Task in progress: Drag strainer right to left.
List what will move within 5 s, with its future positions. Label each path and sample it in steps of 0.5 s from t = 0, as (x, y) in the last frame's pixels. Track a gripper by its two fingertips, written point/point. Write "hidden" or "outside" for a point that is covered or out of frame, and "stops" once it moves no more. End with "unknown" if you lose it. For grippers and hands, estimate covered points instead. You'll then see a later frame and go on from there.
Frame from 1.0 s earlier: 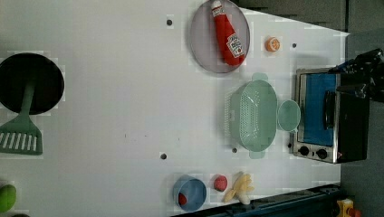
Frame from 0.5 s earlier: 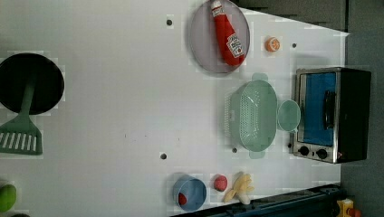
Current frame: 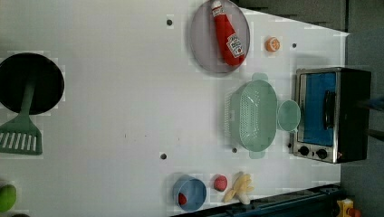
green plastic strainer: (251, 116) (251, 116) (251, 116) (251, 116) (250, 116) (243, 115) (231, 115) (214, 114) (196, 113) (178, 112) (167, 113)
black robot gripper: (356, 104)/(364, 132) (271, 113)/(285, 136) (258, 99)/(263, 124) (247, 102)/(248, 129) (239, 103)/(239, 130) (231, 104)/(231, 131) (218, 103)/(217, 131) (197, 102)/(197, 131) (176, 101)/(177, 131) (154, 100)/(154, 130) (143, 102)/(146, 133)

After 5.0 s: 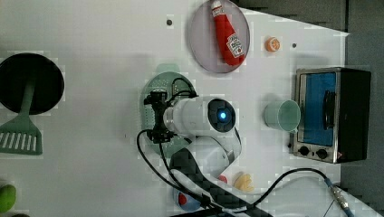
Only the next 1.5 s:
green plastic strainer: (168, 113) (158, 114) (152, 114) (152, 114)
black robot gripper: (144, 102)/(147, 132) (133, 102)/(136, 134) (129, 106)/(135, 137) (136, 114)/(145, 143)

